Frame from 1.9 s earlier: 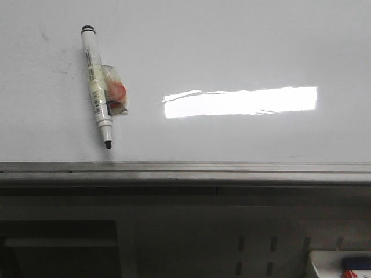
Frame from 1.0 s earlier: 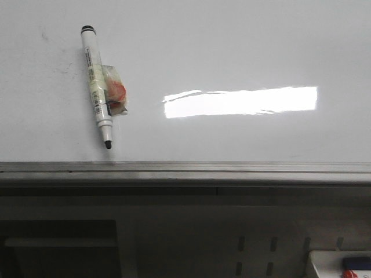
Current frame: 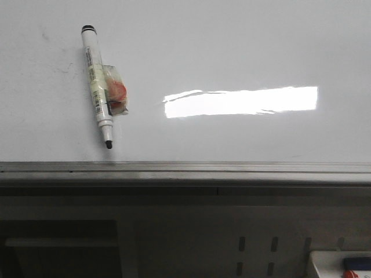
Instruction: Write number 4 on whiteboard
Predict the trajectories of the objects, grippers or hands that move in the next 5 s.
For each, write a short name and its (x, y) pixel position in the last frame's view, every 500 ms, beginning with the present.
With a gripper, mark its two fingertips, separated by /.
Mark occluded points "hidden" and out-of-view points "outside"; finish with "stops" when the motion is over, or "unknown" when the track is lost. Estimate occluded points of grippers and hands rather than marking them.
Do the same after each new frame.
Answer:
white marker with taped red magnet: (100, 87) (100, 87) (100, 87) (104, 87) (107, 47) (74, 44) (73, 49) (75, 44) (81, 46) (151, 31) (237, 12)
left gripper: outside (13, 59)/(0, 78) (88, 96)/(57, 114) (114, 125)/(91, 136) (101, 108)/(82, 106) (42, 118)/(34, 78) (42, 120)/(34, 81) (46, 118)/(33, 76) (50, 122)/(39, 82) outside outside
right gripper: outside outside outside outside outside outside (46, 34)/(78, 38) (36, 62)/(64, 61) (52, 59)/(75, 59) (136, 35)/(149, 34) (234, 8)/(238, 6)

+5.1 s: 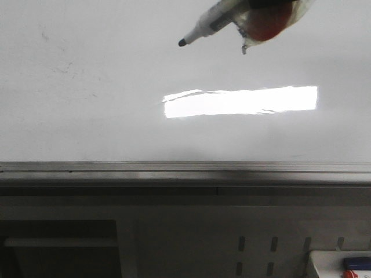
white marker with taped red magnet: (254, 8) (235, 34) (242, 38) (212, 88) (219, 91) hidden hidden hidden hidden (257, 24) (258, 35)
right gripper: (254, 2)/(256, 0) (218, 30)/(231, 30) (231, 34)/(242, 34) (199, 86)/(211, 76) (207, 89)/(220, 79) outside outside outside outside (246, 16)/(257, 14) (245, 29)/(257, 26)

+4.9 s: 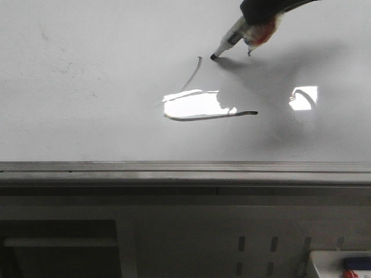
white marker with taped red magnet: (257, 22) (261, 89) (262, 116) hidden hidden hidden hidden hidden (23, 6) (60, 28) (96, 51)
right gripper: (245, 15)/(257, 13) (246, 85)/(258, 80) (246, 112)/(259, 107) outside outside outside outside outside outside outside outside

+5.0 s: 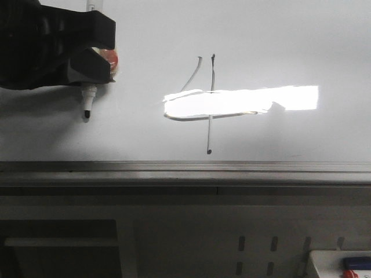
white marker with taped red magnet: (96, 51) (95, 56) (94, 61) (93, 64) stops
left gripper: (108, 73)/(82, 76) (114, 64)/(75, 72) (120, 55)/(67, 68) (114, 33)/(52, 53) outside outside outside outside outside outside outside

